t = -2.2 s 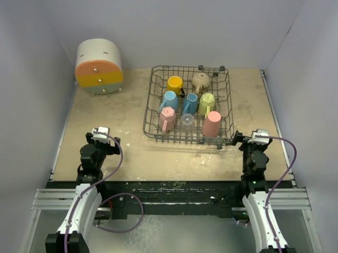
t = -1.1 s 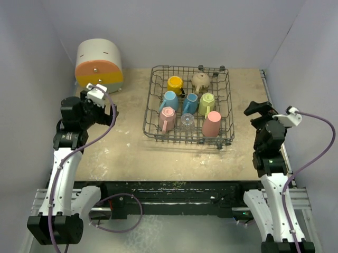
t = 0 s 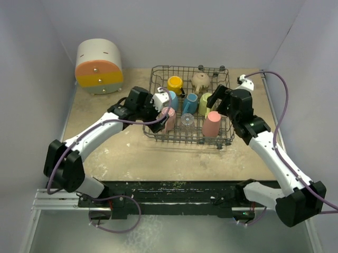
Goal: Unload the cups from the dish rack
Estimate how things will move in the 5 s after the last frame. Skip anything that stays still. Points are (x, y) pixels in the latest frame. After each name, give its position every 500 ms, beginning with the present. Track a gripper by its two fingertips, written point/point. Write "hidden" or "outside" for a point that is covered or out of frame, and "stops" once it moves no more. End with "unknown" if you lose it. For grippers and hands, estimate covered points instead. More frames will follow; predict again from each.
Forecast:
light pink faceted mug: (167, 119) (167, 119) (167, 119) (167, 119) (167, 119) (167, 119) (166, 119) (163, 112) (157, 98) (153, 95) (151, 98)
robot's left gripper: (154, 114)/(164, 127) (160, 113)/(170, 123) (156, 116)/(163, 123) (155, 118)/(164, 128) (157, 124)/(162, 129) (156, 124)/(161, 128) (158, 125)/(160, 127) (155, 120)/(157, 121) (151, 104)/(153, 105) (148, 106)/(150, 107) (147, 107)/(149, 108)
robot's right gripper: (209, 98)/(227, 104) (202, 109)/(221, 114) (191, 114)/(210, 118) (189, 115)/(208, 119) (189, 114)/(208, 118) (187, 116)/(204, 119) (183, 118)/(201, 121) (183, 116)/(201, 119) (167, 110)/(184, 114) (156, 103)/(164, 107) (155, 98)/(156, 99)

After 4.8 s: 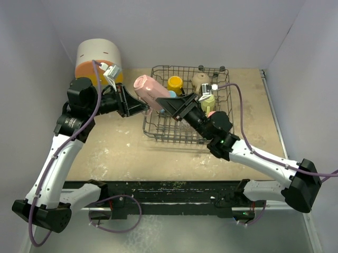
light pink faceted mug: (151, 94) (154, 103) (185, 100) (249, 101) (249, 102) (245, 102) stops
robot's left gripper: (148, 105)/(149, 106) (134, 108)/(146, 118) (114, 112)/(130, 126) (120, 115)/(134, 128) (124, 117)/(137, 131) (125, 117)/(138, 131) (131, 118)/(143, 130) (124, 116)/(137, 127) (122, 116)/(135, 127) stops
robot's right gripper: (157, 99)/(158, 101) (155, 104)/(155, 104) (178, 100)/(179, 100) (243, 95)/(244, 95) (239, 100)/(240, 100) (237, 96)/(242, 98) (238, 77)/(257, 83) (175, 110)/(195, 107) (178, 124)/(196, 119) (178, 124)/(196, 120) (180, 122)/(193, 120)

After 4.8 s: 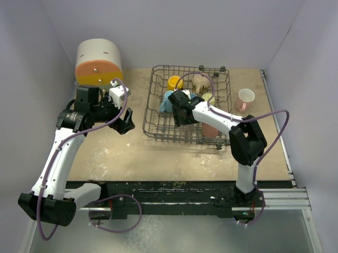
clear glass cup: (187, 123) (178, 108) (155, 119) (143, 126) (137, 131) (133, 123) (130, 110) (132, 105) stops
robot's left gripper: (121, 114)/(135, 126) (126, 115)/(137, 130) (129, 112)/(134, 137) (128, 116)/(132, 138) (129, 120)/(131, 132) (128, 119)/(128, 119) (124, 101)/(124, 101) (127, 98)/(127, 98) (127, 98)/(131, 102) (117, 77)/(131, 89) (116, 97)/(131, 111)
robot's right gripper: (181, 125)/(193, 122) (174, 103)/(188, 101) (154, 119)/(163, 120) (144, 124)/(145, 128) (137, 133)/(137, 137) (136, 126)/(140, 133) (181, 104)/(198, 111) (202, 114)/(223, 120) (210, 124)/(231, 129) (207, 126)/(228, 129) (206, 120)/(225, 121)

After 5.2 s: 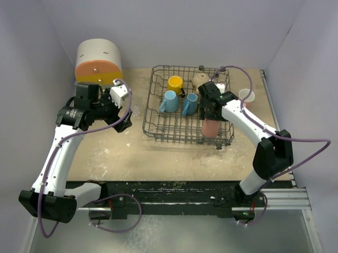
salmon pink tumbler: (212, 124) (211, 124) (203, 106) (174, 111) (158, 116) (149, 118) (133, 112) (118, 107) (106, 107) (111, 105) (111, 105)
robot's left gripper: (119, 110)/(132, 124) (121, 111)/(133, 126) (126, 112)/(136, 129) (132, 105)/(138, 128) (135, 104)/(140, 125) (135, 103)/(138, 115) (130, 99)/(130, 100) (96, 100)/(96, 100) (99, 106)/(100, 107) (101, 100)/(110, 107) (88, 81)/(104, 92)
robot's right gripper: (206, 118)/(222, 119) (207, 122)/(219, 123) (206, 98)/(220, 100) (180, 112)/(187, 115) (168, 114)/(167, 118) (157, 118)/(156, 122) (164, 101)/(170, 109) (183, 111)/(198, 118) (184, 106)/(203, 111) (173, 99)/(192, 103) (159, 106)/(175, 110)

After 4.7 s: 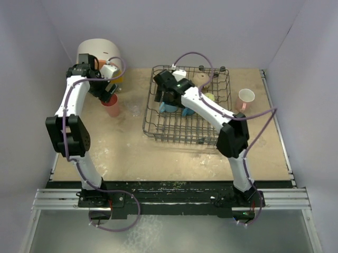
light blue mug: (169, 102) (169, 102) hidden (168, 104) (168, 104) (168, 98) (168, 98) (148, 113) (133, 118) (120, 116) (113, 105)
robot's left gripper: (95, 91)/(109, 101) (90, 85)/(106, 96) (91, 90)/(107, 101) (93, 90)/(109, 102) (94, 91)/(110, 103) (104, 98)/(116, 113) (121, 101)/(129, 120) (125, 111)/(132, 131) (122, 118)/(130, 136) (113, 118)/(126, 134) (105, 106)/(112, 111)
robot's right gripper: (162, 100)/(180, 104) (161, 105)/(175, 110) (160, 104)/(172, 108) (168, 108)/(174, 111) (169, 108)/(171, 109) (168, 96)/(170, 97) (165, 90)/(167, 90) (147, 105)/(148, 106) (129, 110)/(130, 111) (117, 109)/(117, 110) (108, 101)/(108, 102)

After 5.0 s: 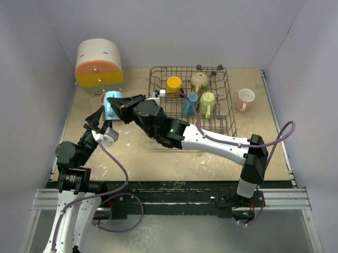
light blue mug: (113, 105) (115, 106) (115, 107) (97, 116) (89, 118) (91, 116) stops
robot's left gripper: (105, 106)/(112, 111) (105, 102)/(105, 102) (110, 102)/(110, 102) (84, 113)/(85, 113) (85, 117)/(86, 117) (85, 112)/(88, 113) (78, 101)/(92, 109) (82, 87)/(97, 97) (88, 91)/(104, 102) (90, 95)/(105, 106) (107, 109)/(119, 121)
robot's right gripper: (108, 101)/(108, 101) (109, 95)/(110, 96) (140, 94)/(144, 105) (184, 100)/(191, 112) (188, 92)/(204, 102) (202, 102)/(219, 108) (199, 109)/(215, 111) (202, 109)/(215, 110) (202, 113)/(212, 113) (206, 112)/(209, 112) (209, 106)/(212, 106)

